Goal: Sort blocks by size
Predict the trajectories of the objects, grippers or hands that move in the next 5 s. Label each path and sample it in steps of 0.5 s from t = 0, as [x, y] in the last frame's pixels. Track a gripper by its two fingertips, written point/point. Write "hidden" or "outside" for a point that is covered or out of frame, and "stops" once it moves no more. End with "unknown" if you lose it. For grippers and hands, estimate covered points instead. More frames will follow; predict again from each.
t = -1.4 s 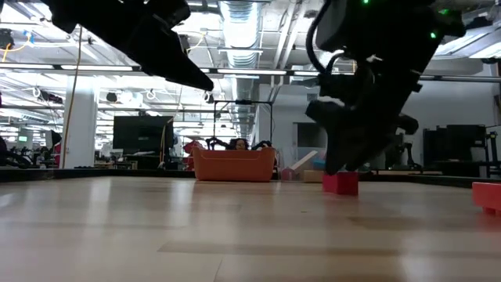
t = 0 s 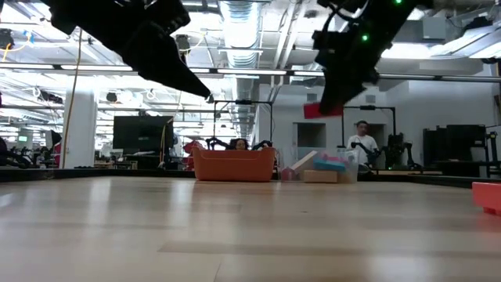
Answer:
dark red block: [323, 110] [326, 127] [329, 145] [332, 162] stops
red toy brick: hidden hidden hidden hidden hidden hidden [428, 188] [419, 187] [419, 187] [419, 187] [397, 175]
robot's left gripper: [209, 93]/[207, 93] [212, 87]/[210, 85] [218, 104]/[217, 107] [225, 117]/[224, 122] [229, 110]/[228, 116] [234, 103]/[234, 109] [235, 100]/[235, 106] [229, 112]/[227, 119] [226, 116]/[225, 122] [223, 120]/[222, 126] [221, 122]/[219, 129]
robot's right gripper: [321, 113]/[328, 112] [319, 132]/[326, 130] [323, 142]/[332, 142] [331, 110]/[337, 116] [442, 99]/[444, 115] outside [426, 166]/[428, 159] [427, 151]/[402, 145] [439, 151]/[393, 144] [441, 180]/[385, 172] [427, 193]/[392, 189]

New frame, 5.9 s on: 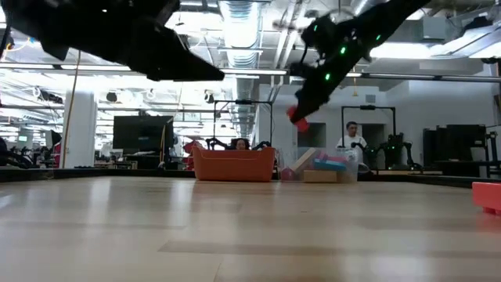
red toy brick: [297, 119] [295, 135] [293, 152] [291, 164] stops
blue toy brick: hidden hidden hidden hidden hidden hidden hidden [385, 84] [374, 99] [356, 125] [338, 151]
robot's left gripper: [223, 76]/[222, 75] [220, 78]/[220, 78] [219, 83]/[218, 83] [219, 83]/[218, 84] [220, 81]/[218, 85] [219, 82]/[218, 87] [218, 86]/[216, 91] [219, 82]/[218, 86] [219, 82]/[218, 86] [216, 92]/[214, 96] [213, 100]/[210, 103]
robot's right gripper: [293, 120]/[297, 117] [286, 149]/[293, 145] [319, 104]/[322, 110] [470, 112]/[450, 119] outside outside outside outside/[476, 124] [345, 80]/[349, 72] [325, 112]/[330, 110] [319, 146]/[325, 143]

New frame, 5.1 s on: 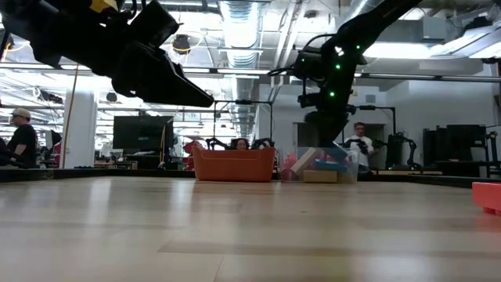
red toy brick: [489, 197] [489, 197] [489, 197] [489, 197] [489, 197] [489, 197] [380, 189] [348, 186] [348, 186] [348, 186] [334, 156]
robot's left gripper: [212, 101]/[210, 103] [209, 106]/[205, 109] [212, 99]/[210, 100] [220, 90]/[218, 98] [218, 94]/[217, 101] [211, 112]/[208, 118] [212, 109]/[209, 117] [211, 110]/[209, 117] [208, 116]/[205, 123] [207, 118]/[204, 125] [206, 119]/[203, 127]
robot's right gripper: [322, 148]/[329, 143] [370, 115]/[370, 117] [456, 137]/[466, 146] outside/[462, 144] outside/[485, 149] outside/[445, 167] [395, 160]/[361, 142] [383, 153]/[342, 143] [378, 169]/[337, 164] [374, 185]/[332, 178] [365, 185]/[342, 182]

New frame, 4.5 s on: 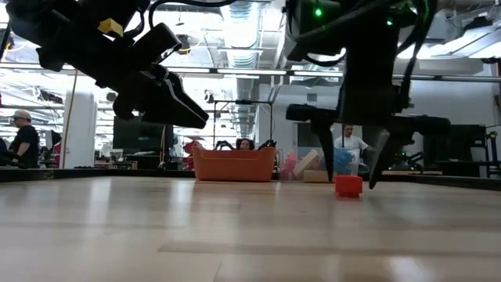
red toy brick: [348, 186] [334, 156] [319, 135] [305, 146] [296, 154] [291, 158] stops
robot's right gripper: [374, 185]/[332, 178] [365, 185]/[342, 182] [309, 119]/[302, 114] [295, 141]/[296, 139] [302, 105]/[304, 105] [432, 101]/[408, 113] outside outside [487, 152]/[450, 143] outside outside/[452, 150]

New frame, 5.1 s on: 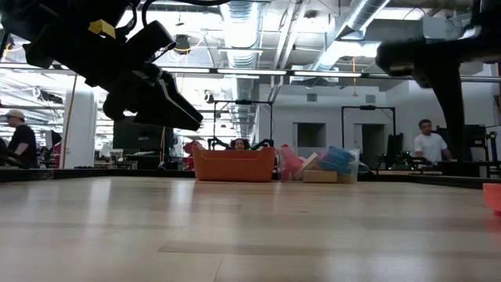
red toy brick: [496, 198] [494, 199] [482, 198] [412, 167] [327, 129] [318, 144] [311, 156] stops
robot's left gripper: [201, 118]/[198, 126] [201, 119]/[198, 127] [200, 121]/[196, 130] [201, 118]/[198, 126] [208, 84]/[207, 90] [208, 90]/[208, 97] [207, 93]/[206, 101] [203, 101]/[200, 111] [206, 103]/[204, 114] stops
robot's right gripper: outside/[454, 158] outside/[457, 177] outside/[456, 205] [403, 179]/[378, 171] [311, 112]/[313, 107] [315, 149]/[323, 147] [317, 93]/[324, 91] [434, 105]/[423, 112] outside outside outside

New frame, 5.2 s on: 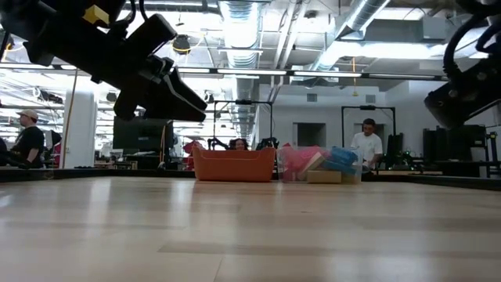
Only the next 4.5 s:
robot's left gripper: [206, 106]/[204, 117] [200, 103]/[199, 105] [175, 75]/[174, 75] [173, 81]/[173, 82] [155, 37]/[155, 37] [160, 63]/[160, 58] [149, 84]/[148, 79] [139, 91]/[138, 89] [127, 82]/[124, 78] [128, 83]/[124, 79]
robot's right gripper: outside [385, 142]/[383, 137] [295, 119]/[300, 116] [298, 139]/[305, 136] [318, 84]/[323, 87] [366, 62]/[367, 67] [388, 84]/[387, 90] [396, 86]/[393, 91] stops

